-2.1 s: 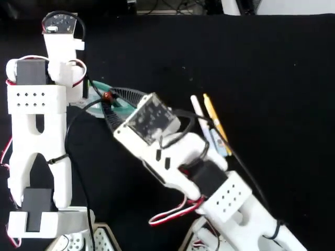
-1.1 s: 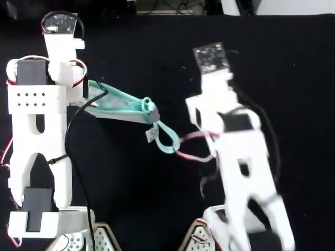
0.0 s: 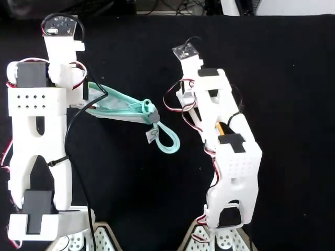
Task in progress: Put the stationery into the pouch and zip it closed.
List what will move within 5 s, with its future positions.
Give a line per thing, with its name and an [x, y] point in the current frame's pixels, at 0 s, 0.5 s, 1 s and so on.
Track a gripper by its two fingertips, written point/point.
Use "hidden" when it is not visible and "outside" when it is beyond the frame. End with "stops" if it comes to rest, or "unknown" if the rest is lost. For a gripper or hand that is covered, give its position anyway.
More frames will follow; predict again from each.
pale pink pen: hidden [205, 145] [203, 162] [203, 167] [196, 158] [175, 130] [155, 102] [138, 92] [122, 89] hidden hidden
right gripper: [194, 108]/[201, 106] [194, 120]/[200, 117] [191, 143]/[198, 140] [190, 149]/[197, 146] [184, 141]/[192, 136] [171, 115]/[181, 108] [157, 89]/[169, 80] [137, 82]/[148, 73] [114, 82]/[124, 74] [112, 95]/[132, 76] [187, 59]/[202, 53]

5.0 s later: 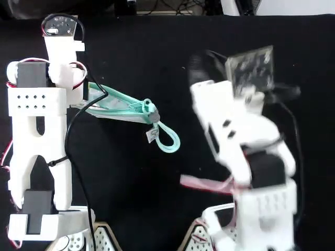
yellow pen: hidden hidden hidden [218, 115] [214, 98] [197, 99] [178, 101] [157, 99] [137, 88] [118, 80] hidden
right gripper: [193, 56]/[207, 51] [198, 71]/[210, 67] [203, 86]/[212, 84] [210, 92]/[216, 91] [210, 76]/[218, 75] [194, 80]/[204, 76] [173, 85]/[182, 79] [147, 83]/[156, 74] [127, 63]/[136, 55] [105, 60]/[114, 50] [103, 84]/[116, 66]

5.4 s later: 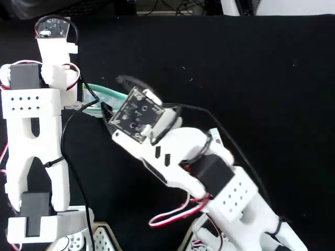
blue and white eraser: [217, 143] hidden [217, 143] [217, 143] [214, 137] [193, 104] [137, 82] [105, 88] hidden hidden hidden
right gripper: [102, 102]/[118, 78] [165, 88]/[181, 73] [204, 124]/[222, 118] [208, 132]/[220, 128] [207, 128]/[218, 124] [183, 97]/[197, 90] [124, 79]/[138, 66] [96, 89]/[110, 71] [104, 95]/[124, 67] [115, 102]/[134, 76] [128, 109]/[140, 94]

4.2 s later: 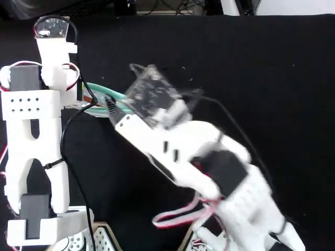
right gripper: [107, 97]/[130, 65] [120, 104]/[136, 83] [133, 112]/[142, 101] [141, 119]/[145, 113] [144, 121]/[148, 115] [139, 119]/[145, 113] [134, 124]/[142, 116] [129, 128]/[139, 119] [126, 127]/[135, 118] [128, 119]/[137, 108] [134, 113]/[144, 100]

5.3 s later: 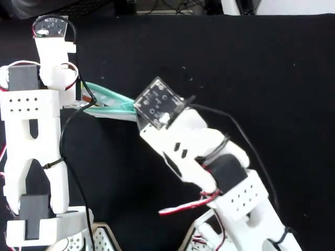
teal mesh zipper pouch: [113, 105] [111, 106] [110, 108] [110, 108] [109, 106] [111, 103] [111, 102] [111, 101] [113, 101] [113, 100] [112, 96]
brown pen: [94, 102] [95, 103] [95, 103] [95, 103] [93, 102] [93, 101] [93, 101] [92, 100] [93, 101] [92, 100] [94, 94]
left gripper: [76, 87]/[81, 87] [76, 87]/[81, 87] [75, 87]/[80, 87] [75, 87]/[80, 87] [75, 86]/[79, 86] [75, 86]/[80, 86] [75, 86]/[80, 86] [75, 85]/[80, 85] [76, 85]/[81, 85] [75, 84]/[80, 84] [63, 68]/[75, 67]
right gripper: [138, 111]/[146, 101] [136, 116]/[143, 107] [135, 120]/[139, 113] [135, 121]/[139, 115] [131, 120]/[137, 113] [131, 119]/[140, 109] [131, 116]/[141, 105] [136, 111]/[143, 102] [139, 106]/[144, 98] [141, 97]/[147, 86] [137, 94]/[142, 85]

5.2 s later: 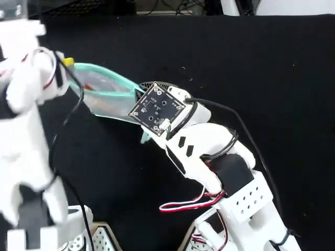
teal mesh zipper pouch: [111, 95] [116, 100] [125, 104] [130, 109] [129, 111] [133, 107] [132, 106] [133, 102] [134, 106] [128, 109] [122, 111]
brown pen: [94, 92] [108, 106] [121, 115] hidden hidden [126, 113] [125, 112] [122, 107] hidden hidden hidden
left gripper: [59, 62]/[73, 60] [58, 80]/[82, 77] [73, 92]/[99, 89] [79, 84]/[104, 78] [79, 114]/[106, 113] [112, 123]/[147, 135] [119, 115]/[151, 126] [104, 111]/[137, 121] [106, 122]/[141, 136] [105, 117]/[140, 132] [102, 107]/[134, 122]
right gripper: [136, 92]/[140, 85] [134, 88]/[138, 81] [132, 87]/[137, 81] [127, 89]/[132, 83] [122, 85]/[126, 79] [130, 77]/[135, 71] [130, 77]/[134, 71] [129, 77]/[134, 70] [129, 77]/[134, 70] [124, 82]/[128, 76] [117, 89]/[122, 83]

